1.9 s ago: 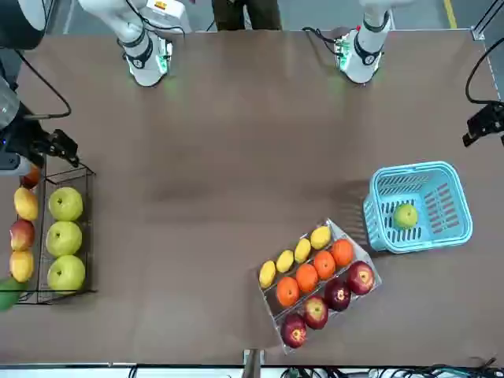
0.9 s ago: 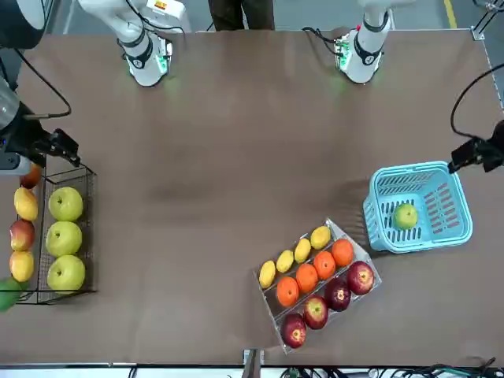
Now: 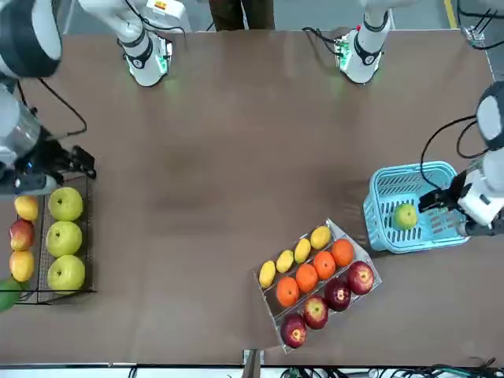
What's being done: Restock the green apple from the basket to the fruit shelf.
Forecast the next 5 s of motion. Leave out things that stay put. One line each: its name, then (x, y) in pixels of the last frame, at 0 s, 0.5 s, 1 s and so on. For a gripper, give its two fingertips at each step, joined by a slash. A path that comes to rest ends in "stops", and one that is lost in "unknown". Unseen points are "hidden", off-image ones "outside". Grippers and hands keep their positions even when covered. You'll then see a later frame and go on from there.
green apple: (405, 216) (405, 216) (405, 216) (405, 216) (405, 216) (404, 216) (403, 217) (416, 207) (423, 192) (392, 185) (325, 187)
left gripper: (94, 177)/(93, 170) (117, 211)/(114, 204) (130, 241)/(139, 212) (156, 252)/(168, 214) (184, 234)/(192, 194) (197, 216)/(202, 175) (202, 205)/(206, 165) (203, 205)/(206, 166) (210, 200)/(212, 161) (221, 194)/(221, 155) (226, 191)/(227, 153)
right gripper: (420, 211)/(419, 205) (409, 216)/(409, 209) (400, 217)/(402, 210) (397, 217)/(400, 209) (397, 217)/(400, 210) (395, 219)/(399, 211) (393, 221)/(397, 212) (405, 213)/(408, 204) (412, 200)/(415, 191) (385, 194)/(388, 186) (320, 196)/(323, 187)

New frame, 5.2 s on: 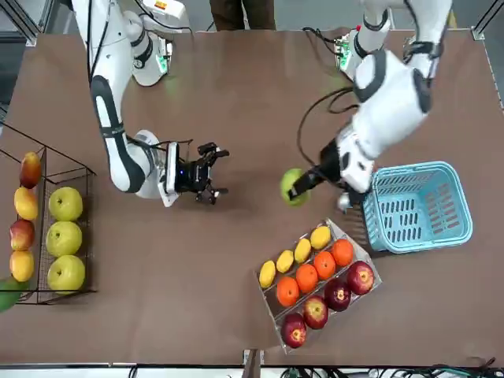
green apple: (295, 187) (245, 163) (244, 168) (234, 161) (231, 159) (227, 157) (211, 167) (184, 182) (154, 193) (123, 205) (93, 214)
left gripper: (228, 191)/(228, 153) (232, 194)/(232, 156) (235, 187)/(235, 150) (239, 180)/(239, 143) (240, 177)/(237, 143) (237, 174)/(232, 142) (222, 185)/(220, 152) (194, 201)/(193, 167) (162, 214)/(159, 176) (129, 227)/(124, 184) (97, 238)/(91, 191)
right gripper: (290, 196)/(293, 187) (237, 172)/(239, 163) (235, 176)/(238, 167) (225, 169)/(228, 159) (223, 167)/(226, 157) (226, 169)/(229, 158) (253, 184)/(251, 174) (307, 189)/(305, 181) (353, 178)/(350, 170) (398, 168)/(395, 160) (434, 157)/(432, 150)

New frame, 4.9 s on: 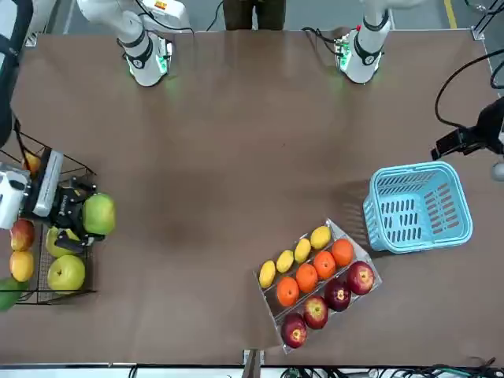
green apple: (98, 214) (71, 213) (39, 209) (0, 201) hidden hidden hidden hidden hidden hidden hidden
left gripper: (103, 238)/(97, 191) (73, 236)/(66, 190) (38, 235)/(33, 187) outside outside outside outside outside outside outside outside
right gripper: (434, 159)/(432, 152) (436, 150)/(434, 142) (427, 155)/(424, 147) (433, 156)/(432, 149) (430, 156)/(429, 149) (427, 156)/(425, 149) (428, 158)/(427, 150) (431, 160)/(428, 153) stops

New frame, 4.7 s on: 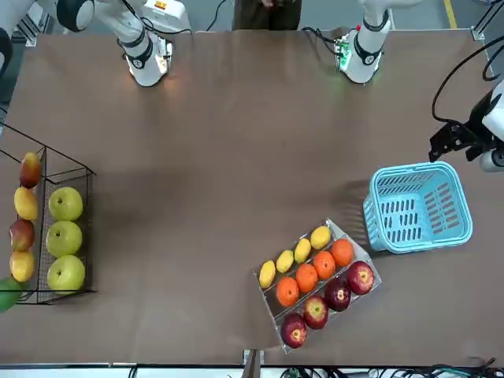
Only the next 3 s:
left gripper: outside outside outside outside (78, 182)/(77, 175) (72, 172)/(70, 166) (67, 165)/(65, 159)

